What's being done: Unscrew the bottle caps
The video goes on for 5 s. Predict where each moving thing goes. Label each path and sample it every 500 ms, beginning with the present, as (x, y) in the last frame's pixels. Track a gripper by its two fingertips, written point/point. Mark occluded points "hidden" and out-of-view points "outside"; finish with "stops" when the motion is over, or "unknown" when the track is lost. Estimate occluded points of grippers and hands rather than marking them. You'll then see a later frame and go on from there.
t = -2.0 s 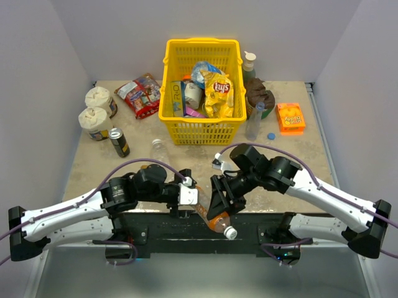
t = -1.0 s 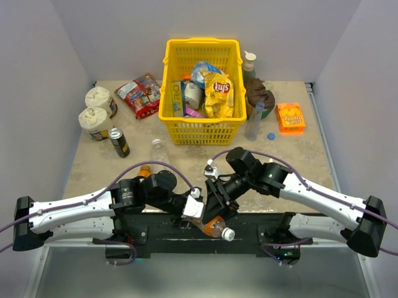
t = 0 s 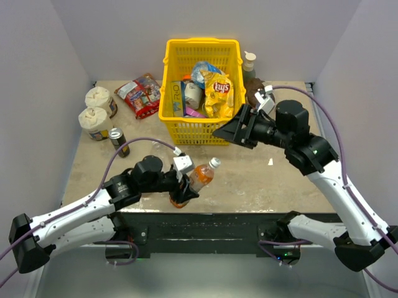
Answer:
orange drink bottle: (195, 183) (192, 165) (192, 158) (191, 158) (191, 160) (189, 168) (189, 163) (184, 158) (185, 158) (187, 160) (188, 163)
small white bottle cap: (215, 163) (205, 135) hidden hidden hidden hidden (194, 129) (187, 125) hidden hidden hidden
robot's left gripper: (194, 184)/(199, 194) (195, 161)/(200, 166) (195, 162)/(200, 167) (195, 162)/(200, 167) (199, 164)/(201, 171) (199, 174)/(196, 182) (197, 168)/(198, 175) (186, 160)/(192, 165) (190, 163)/(196, 169) (190, 164)/(197, 169) (194, 169)/(199, 175)
robot's right gripper: (214, 133)/(225, 138) (197, 121)/(213, 123) (195, 121)/(208, 122) (198, 121)/(203, 122) (195, 122)/(200, 121) (189, 131)/(193, 127) (190, 134)/(205, 124) (192, 125)/(205, 124) (182, 125)/(195, 125) (185, 125)/(193, 124) (185, 129)/(192, 127)

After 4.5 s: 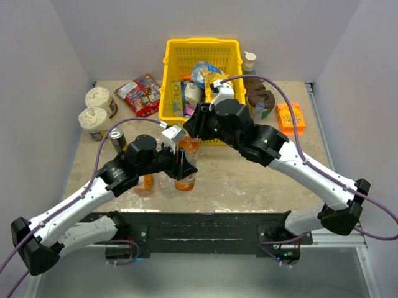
orange drink bottle: (187, 160) (188, 163) (189, 166) (190, 168) (190, 165) (187, 159) (186, 160) (187, 160) stops
robot's left gripper: (190, 164)/(197, 169) (193, 168)/(199, 174) (198, 174)/(198, 181) (198, 176)/(198, 183) (198, 177)/(197, 184) (188, 164)/(193, 168) (191, 166)/(197, 171) (191, 166)/(197, 171) (191, 167)/(197, 172) (197, 168)/(199, 174) (199, 177)/(198, 184)
robot's right gripper: (184, 125)/(193, 124) (185, 128)/(192, 127) (191, 134)/(193, 131) (198, 133)/(200, 130) (203, 129)/(210, 119) (199, 126)/(212, 124) (184, 125)/(198, 124) (186, 125)/(197, 124) (187, 127)/(193, 126) (191, 126)/(194, 124) (201, 116)/(203, 113)

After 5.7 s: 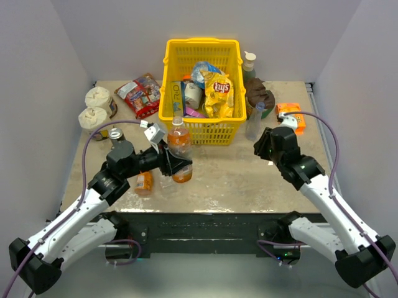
orange drink bottle: (180, 151) (177, 150) (177, 149) (177, 148) (176, 148) (180, 154) (185, 164) (188, 170) (189, 169) (208, 161) (245, 152)
robot's left gripper: (187, 154)/(192, 160) (183, 153)/(188, 158) (183, 152)/(189, 157) (183, 151)/(188, 156) (182, 151)/(188, 156) (182, 152)/(188, 158) (190, 170)/(193, 177) (191, 174)/(193, 181) (190, 174)/(193, 182) (183, 162)/(191, 179) (164, 153)/(182, 160)
robot's right gripper: (256, 145)/(263, 147) (265, 159)/(271, 161) (268, 160)/(273, 164) (269, 157)/(274, 161) (268, 157)/(278, 165) (272, 146)/(285, 158) (233, 133)/(247, 134) (185, 149)/(197, 142) (189, 148)/(193, 145) (205, 139)/(211, 137) (254, 137)/(262, 137)

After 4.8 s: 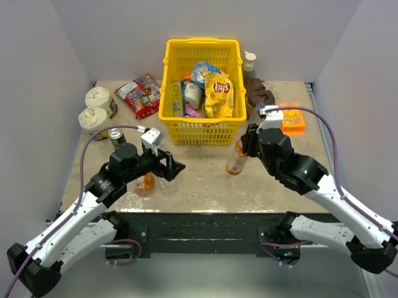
orange drink bottle: (239, 153) (258, 148) stops
large clear bottle with fruit label: (164, 168) (164, 168) (164, 168) (164, 168) (164, 168) (164, 168) (164, 168) (164, 167) (166, 159) (165, 157) (162, 161)
wide white bottle cap: hidden (157, 143) (157, 143) (157, 143) (157, 143) (157, 143) (157, 143) (158, 142) (163, 131) hidden hidden
robot's left gripper: (168, 154)/(184, 165) (158, 152)/(178, 156) (155, 151)/(175, 153) (154, 151)/(174, 153) (151, 154)/(172, 155) (147, 165)/(168, 164) (146, 163)/(167, 159) (151, 164)/(171, 162) (156, 157)/(175, 156) (155, 157)/(175, 156) (155, 159)/(174, 159)
robot's right gripper: (243, 136)/(251, 136) (262, 131)/(270, 132) (258, 131)/(265, 132) (256, 133)/(271, 135) (252, 131)/(277, 134) (259, 110)/(285, 114) (252, 114)/(278, 116) (244, 114)/(269, 114) (241, 114)/(265, 114) (235, 114)/(259, 114) (235, 116)/(259, 116)

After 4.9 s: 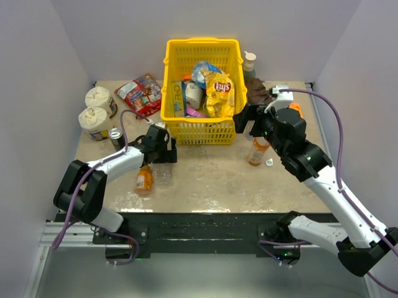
large clear bottle with fruit label: (162, 158) (160, 165) (159, 156) (171, 150) (172, 150) (172, 150) (174, 152) (177, 155) (179, 158) (181, 157) (182, 154)
wide white bottle cap: hidden (168, 138) (170, 123) (182, 117) (182, 116) hidden hidden (185, 119) (190, 122) (192, 122) hidden
robot's left gripper: (155, 159)/(175, 159) (154, 163)/(173, 164) (153, 150)/(171, 157) (167, 144)/(180, 157) (168, 144)/(180, 156) (168, 144)/(180, 156) (170, 145)/(181, 157) (176, 147)/(183, 161) (180, 152)/(184, 168) (179, 147)/(185, 162) (176, 146)/(190, 157)
robot's right gripper: (235, 116)/(258, 115) (236, 116)/(259, 116) (223, 103)/(241, 104) (182, 116)/(196, 114) (180, 115)/(193, 115) (179, 115)/(190, 115) (181, 115)/(189, 115) (182, 119)/(187, 115) (188, 127)/(191, 121) (193, 123)/(203, 113) (185, 113)/(201, 113)

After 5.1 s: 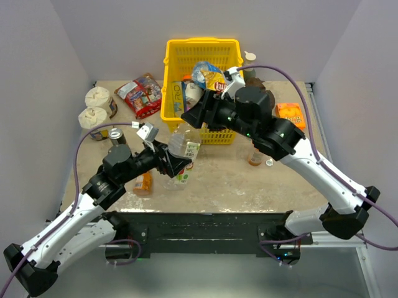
large clear bottle with fruit label: (182, 153) (181, 154) (182, 154) (184, 156) (185, 156) (189, 159) (187, 158) (186, 159) stops
robot's left gripper: (177, 148)/(190, 158) (174, 149)/(189, 158) (176, 149)/(190, 160) (178, 151)/(192, 162) (180, 150)/(194, 162) (187, 152)/(196, 166) (185, 152)/(193, 167) (184, 153)/(192, 168) (182, 152)/(191, 167) stops
robot's right gripper: (183, 115)/(199, 116) (182, 120)/(199, 122) (181, 119)/(198, 121) (181, 119)/(197, 121) (185, 118)/(195, 119) (197, 115)/(204, 113) (199, 111)/(206, 109) (269, 91)/(278, 94) (288, 148)/(296, 153) (277, 171)/(284, 176) (276, 174)/(283, 181)

